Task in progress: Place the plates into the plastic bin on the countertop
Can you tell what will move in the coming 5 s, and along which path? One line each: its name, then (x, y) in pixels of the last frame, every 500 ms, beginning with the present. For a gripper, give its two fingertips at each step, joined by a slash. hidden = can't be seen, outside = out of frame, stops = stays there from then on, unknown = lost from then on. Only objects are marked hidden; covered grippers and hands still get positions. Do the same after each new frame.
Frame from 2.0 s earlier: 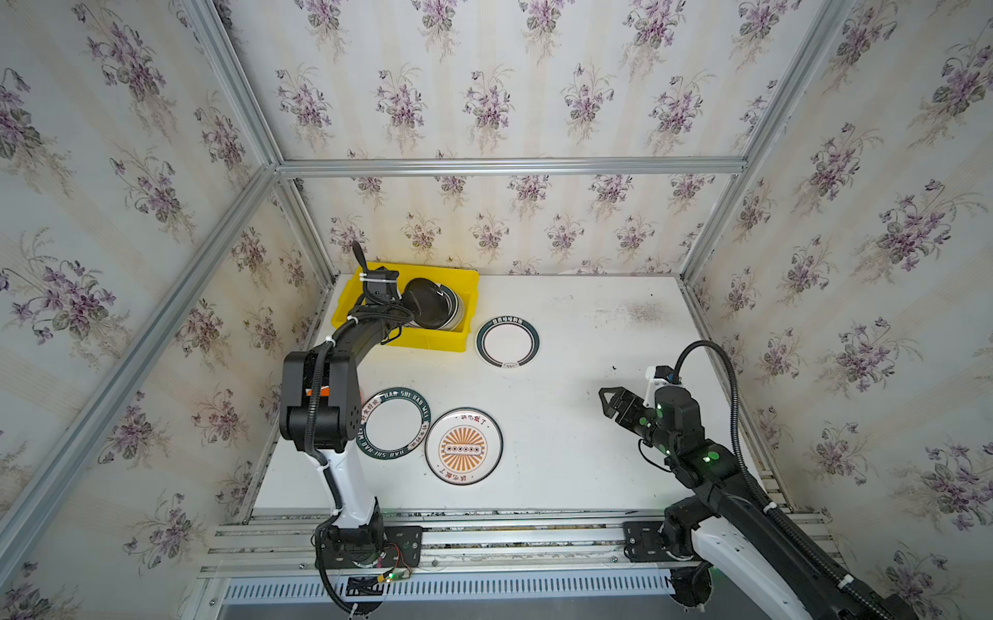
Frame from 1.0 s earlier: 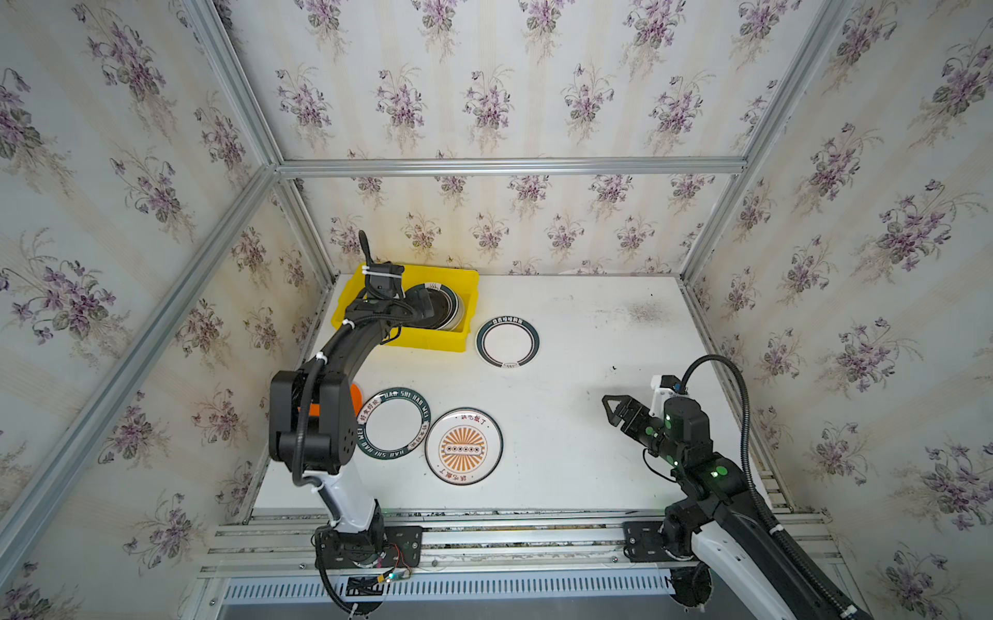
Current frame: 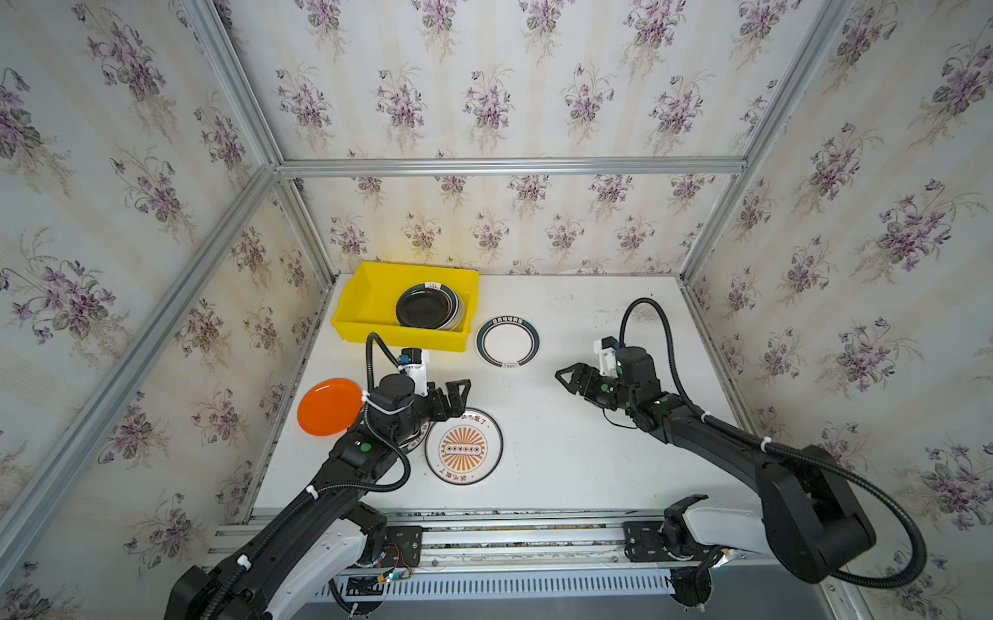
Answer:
green-rimmed plate with red ring: (507, 341) (507, 341) (507, 341) (507, 341) (506, 342) (511, 344) (526, 351) (540, 364) (544, 377) (536, 392) (528, 396)
robot's left gripper: (435, 384)/(469, 382) (438, 390)/(471, 391) (439, 391)/(472, 392) (440, 391)/(473, 392) (440, 391)/(474, 392) (440, 391)/(474, 392) (443, 394)/(476, 394) (441, 392)/(475, 393) (446, 392)/(479, 393) (452, 394)/(483, 396) (464, 396)/(491, 399)
robot's right gripper: (557, 375)/(575, 385) (544, 364)/(562, 374) (530, 351)/(543, 359) (529, 348)/(537, 353) (531, 346)/(534, 349) (536, 345)/(537, 346) (551, 354)/(553, 355) (571, 366)/(573, 368) (574, 383)/(576, 384) (570, 396)/(571, 397) (558, 403)/(560, 404)

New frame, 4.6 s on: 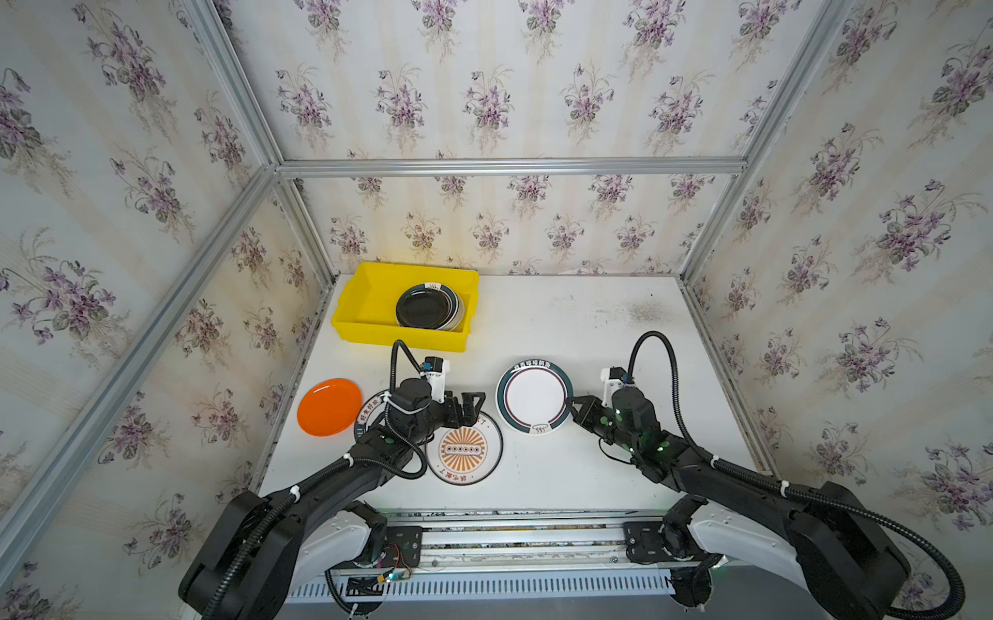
green-rimmed plate with red ring: (534, 395) (526, 397) (520, 395) (516, 394) (518, 396) (518, 401) (513, 390) (507, 368) (487, 344) (457, 318) (428, 292)
robot's left gripper: (453, 394)/(484, 396) (467, 397)/(493, 400) (479, 400)/(494, 402) (485, 401)/(492, 401) (492, 395)/(494, 395) (491, 399)/(493, 399) (487, 400)/(489, 400) (481, 381)/(483, 381) (454, 329)/(456, 329) (421, 310)/(423, 309) (406, 294)/(408, 293)
robot's right gripper: (566, 400)/(568, 401) (556, 401)/(558, 402) (551, 400)/(553, 401) (546, 399)/(548, 400) (544, 404)/(552, 408) (539, 395)/(558, 405) (551, 393)/(571, 401) (561, 402)/(582, 410) (554, 392)/(578, 396) (556, 402)/(581, 403) (563, 407)/(588, 405)

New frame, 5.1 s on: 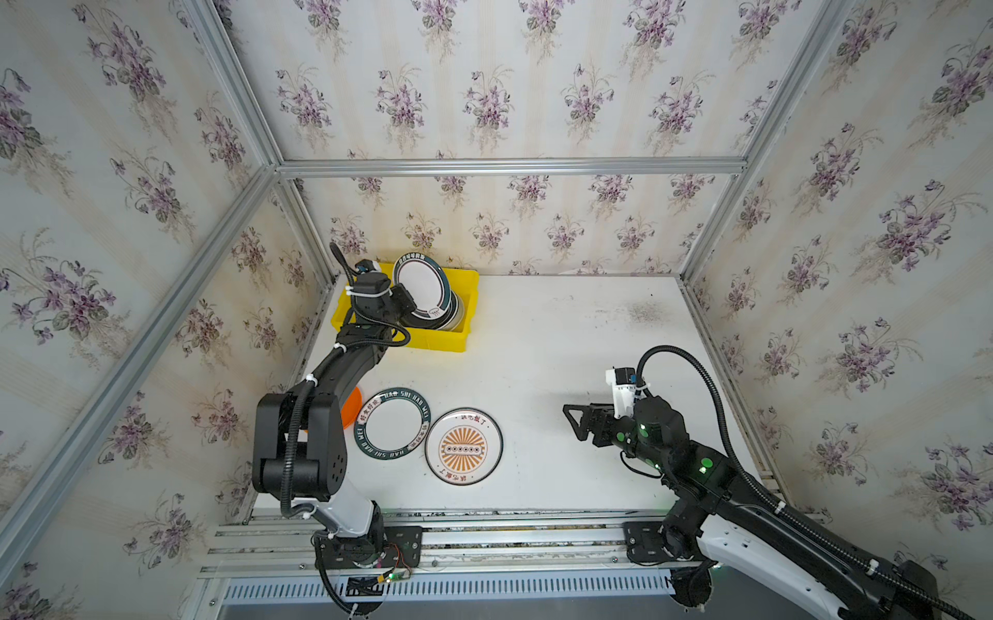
green-rimmed plate with red ring: (422, 287) (411, 301) (416, 305) stops
robot's left gripper: (401, 292)/(403, 291) (395, 302)/(399, 300) (393, 308)/(412, 299) (392, 311)/(423, 297) (402, 308)/(434, 295) (409, 333)/(445, 323) (393, 377)/(431, 367) (402, 388)/(438, 378) stops
robot's right gripper: (564, 407)/(590, 406) (564, 410)/(590, 410) (565, 411)/(591, 412) (557, 412)/(583, 413) (555, 411)/(580, 412) (557, 415)/(583, 414) (540, 433)/(562, 429) (510, 441)/(527, 439) (499, 444)/(513, 443) (492, 443)/(502, 443) (494, 443)/(497, 444)

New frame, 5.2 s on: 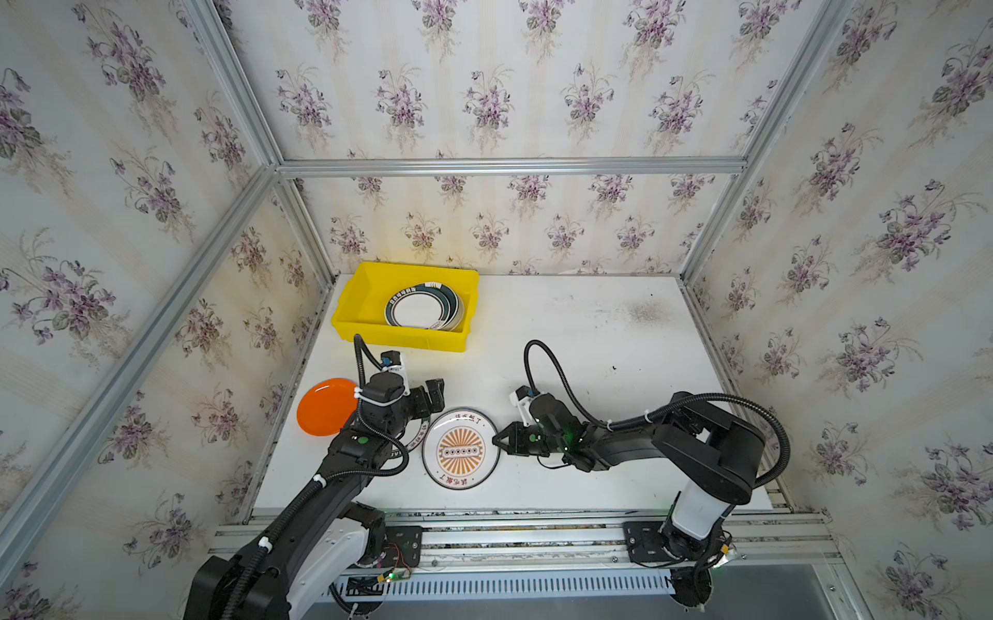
white plate with orange sunburst: (461, 448) (479, 438) (507, 426) (536, 414) (537, 410) (527, 407) (528, 405) (528, 407) (526, 408) (517, 399) (502, 364)
robot's left gripper: (406, 389)/(442, 382) (409, 389)/(444, 382) (416, 391)/(450, 384) (431, 394)/(462, 390) (459, 395)/(488, 396) (478, 401)/(506, 405) (501, 406)/(509, 408) (512, 405)/(513, 406) (506, 407)/(508, 408) (495, 403)/(497, 403) (487, 364)/(489, 364)
robot's right gripper: (493, 441)/(495, 441) (507, 431)/(509, 432) (535, 421)/(538, 421) (572, 416)/(574, 416) (570, 416)/(572, 417) (560, 410)/(561, 410) (558, 409)/(559, 409) (553, 413)/(568, 418) (553, 411)/(574, 417) (556, 416)/(577, 422) (551, 398)/(577, 401)

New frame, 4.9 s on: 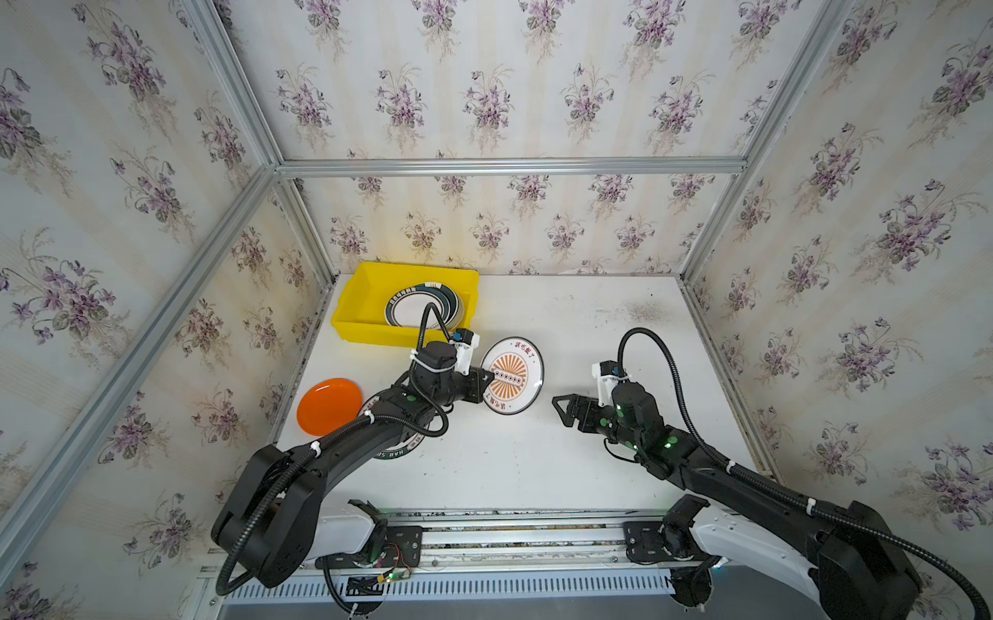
white plate with orange sunburst: (512, 375) (464, 322) (423, 293) (411, 289) (407, 295) (412, 302) (416, 307) stops
robot's left gripper: (491, 375)/(493, 375) (445, 330)/(447, 329) (401, 301)/(403, 299) (390, 293)/(393, 292) (395, 299)/(399, 297) (389, 304)/(417, 294) (377, 306)/(412, 294) (373, 308)/(411, 297) (370, 357)/(408, 340) (362, 427)/(399, 402) (371, 450)/(405, 423)

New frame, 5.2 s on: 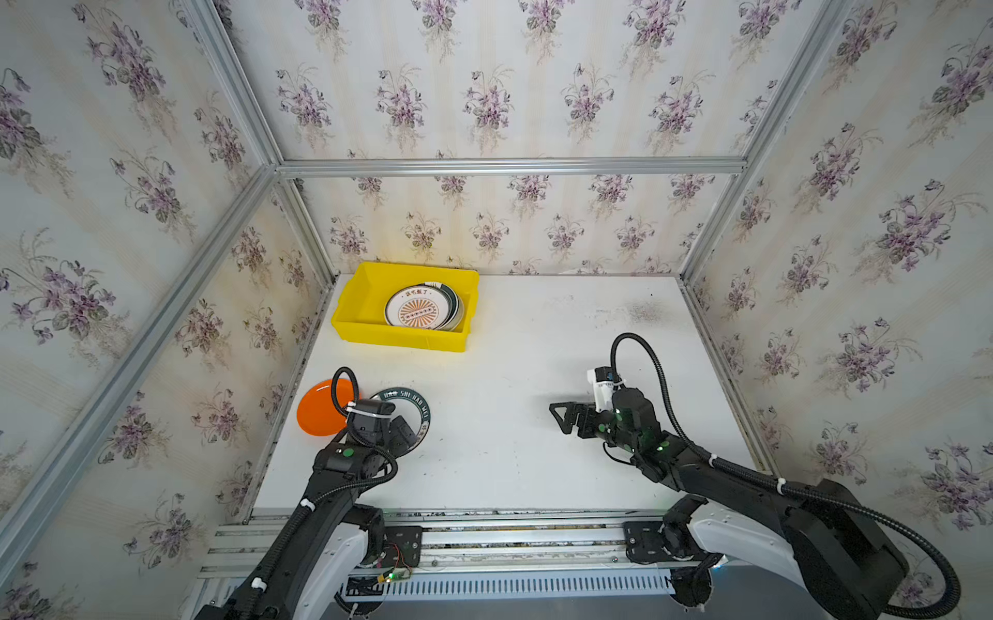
plate with lettered green rim: (393, 423) (396, 417) (399, 410) (405, 399) (411, 390) (423, 388) (436, 388) (446, 389) (463, 388) (473, 359) (478, 338)
robot's left gripper: (374, 458)/(407, 432) (377, 461)/(408, 434) (382, 447)/(404, 424) (392, 433)/(406, 415) (404, 425)/(410, 414) (410, 416)/(412, 413) (414, 416)/(415, 413) (420, 412)/(422, 410) (438, 399)/(439, 399) (447, 372)/(448, 371) (438, 324)/(439, 324)
robot's right gripper: (550, 407)/(577, 407) (559, 406)/(587, 404) (562, 407)/(591, 407) (564, 406)/(594, 406) (563, 407)/(594, 409) stops

